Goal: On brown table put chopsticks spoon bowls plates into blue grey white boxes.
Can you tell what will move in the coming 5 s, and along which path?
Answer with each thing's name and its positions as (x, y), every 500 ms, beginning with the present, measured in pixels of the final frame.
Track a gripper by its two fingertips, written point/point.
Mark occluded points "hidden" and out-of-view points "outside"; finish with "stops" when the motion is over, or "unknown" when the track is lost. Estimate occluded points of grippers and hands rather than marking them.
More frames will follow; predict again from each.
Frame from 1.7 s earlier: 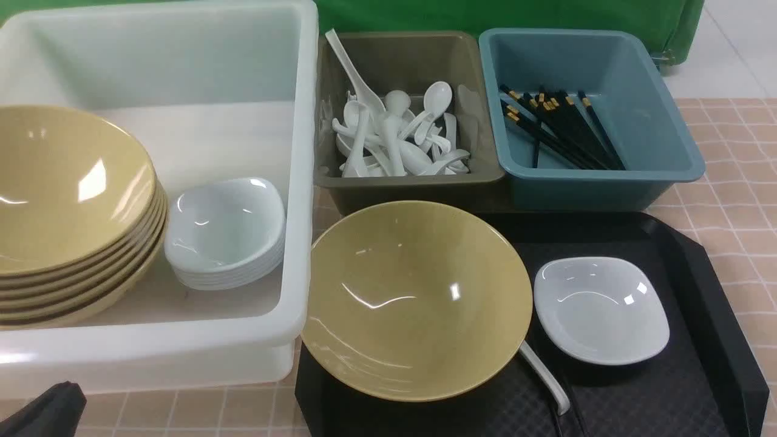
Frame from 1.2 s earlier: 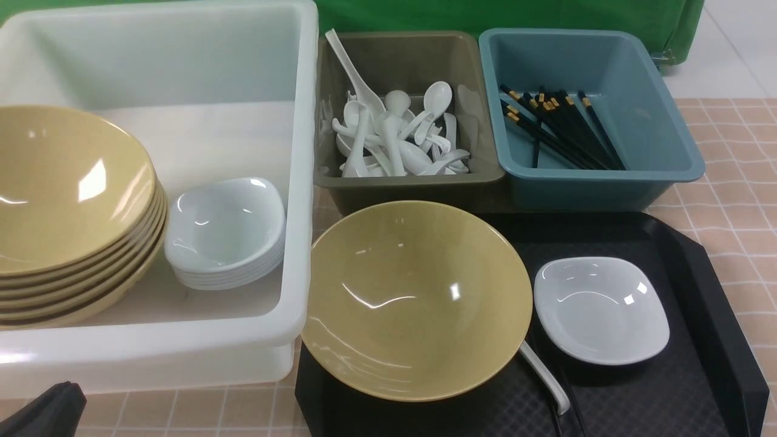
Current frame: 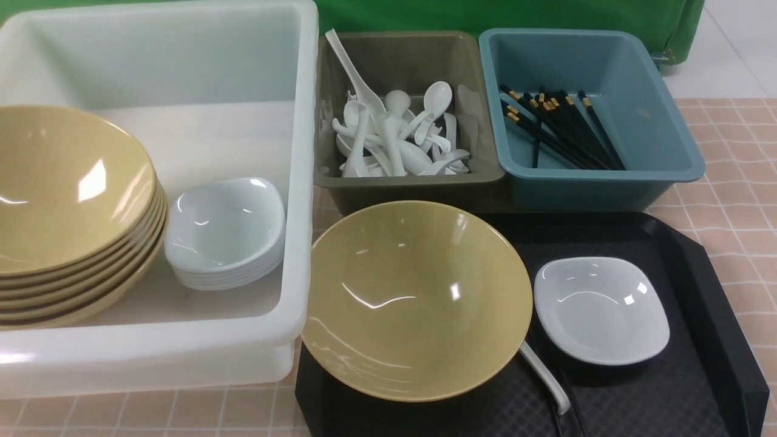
large tan bowl: (415, 301) (415, 301) (415, 301) (416, 302) (428, 303) (451, 305) (461, 306) (473, 309) (444, 184) (179, 120) (24, 151)
white soup spoon: (517, 342) (517, 342) (517, 342) (517, 342) (522, 342) (532, 341) (537, 340) (534, 337) (523, 328) (517, 323) (517, 323)
robot's left gripper: outside outside (83, 161)/(83, 161) (416, 213)/(416, 213) (470, 300)/(470, 300) (595, 297)/(596, 297) (409, 219)/(428, 235) (397, 242)/(420, 264) (415, 140)/(416, 141) outside outside
robot's right gripper: outside outside outside (725, 352)/(729, 351) (718, 348)/(721, 347) (718, 347)/(721, 346) (717, 347)/(721, 345) (714, 345)/(718, 344) (713, 346)/(718, 345) (703, 345)/(708, 344) (682, 357)/(686, 355)

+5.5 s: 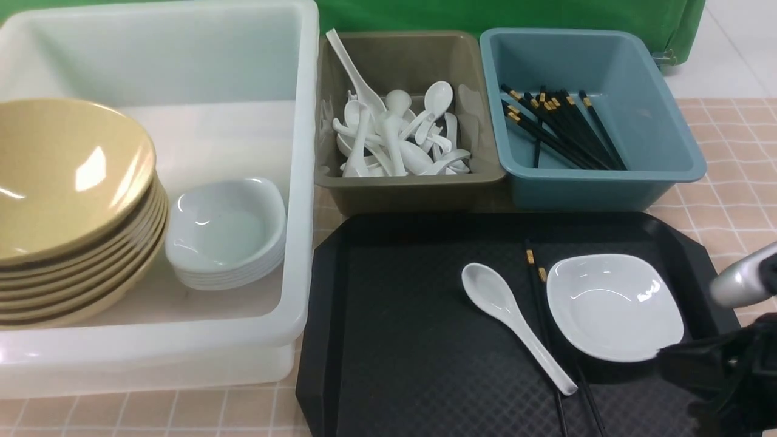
small white dish: (613, 307) (613, 307) (613, 307) (613, 307) (613, 307) (572, 261) (502, 185) (323, 161) (224, 199) (226, 221) (226, 221)
white soup spoon: (515, 324) (518, 322) (514, 328) (474, 246) (427, 143) (410, 103) stops
robot's left gripper: outside (27, 201)/(30, 202) (57, 315)/(58, 315) (56, 307)/(57, 307) (64, 323)/(64, 323) (57, 307)/(57, 308) (57, 307)/(57, 307) (57, 307)/(57, 307) (57, 308)/(57, 308) (63, 315)/(64, 315) (61, 308)/(61, 308)
robot's right gripper: (657, 366)/(666, 362) (513, 360)/(534, 332) (501, 349)/(513, 331) (436, 68)/(444, 61) (510, 129)/(547, 112) (634, 292)/(677, 286) (638, 252)/(644, 252) (272, 97)/(278, 95) (271, 151)/(289, 145) (430, 133)/(462, 106) (532, 342)/(552, 333)

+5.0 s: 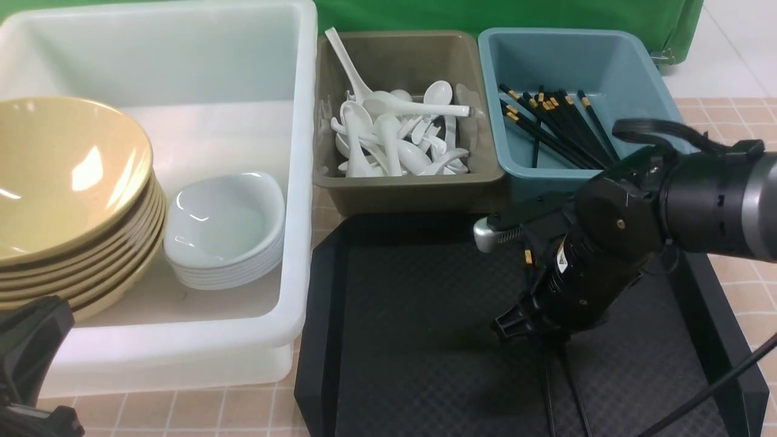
black chopstick with gold band: (540, 342) (515, 328) (542, 212) (563, 121) (563, 125) stops
black chopstick with gold band: (563, 352) (572, 352) (572, 352) (569, 345) (557, 308) (545, 271) (575, 78) (573, 104) (562, 127) stops
robot's right gripper: (532, 342)/(552, 333) (515, 334)/(520, 331) (553, 17)/(558, 15) (585, 145)/(620, 138) (550, 312)/(568, 305) (519, 285)/(525, 282) outside outside outside outside outside

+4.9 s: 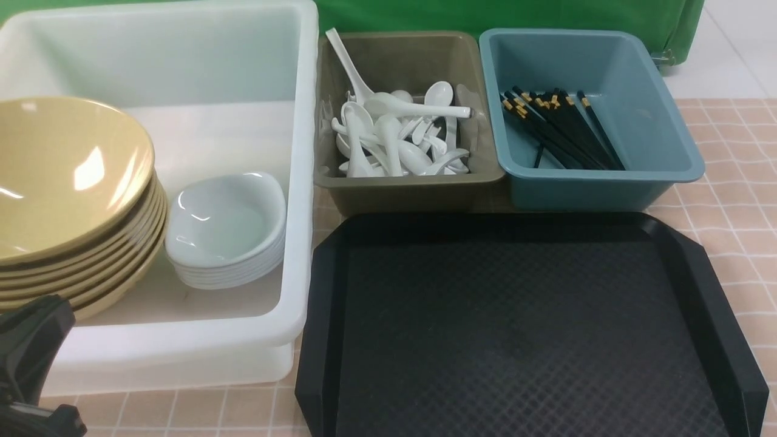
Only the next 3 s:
robot's left gripper: (63, 307)/(63, 307) (63, 307)/(63, 307) (63, 308)/(63, 308) (38, 382)/(38, 382) (57, 390)/(57, 390) stops

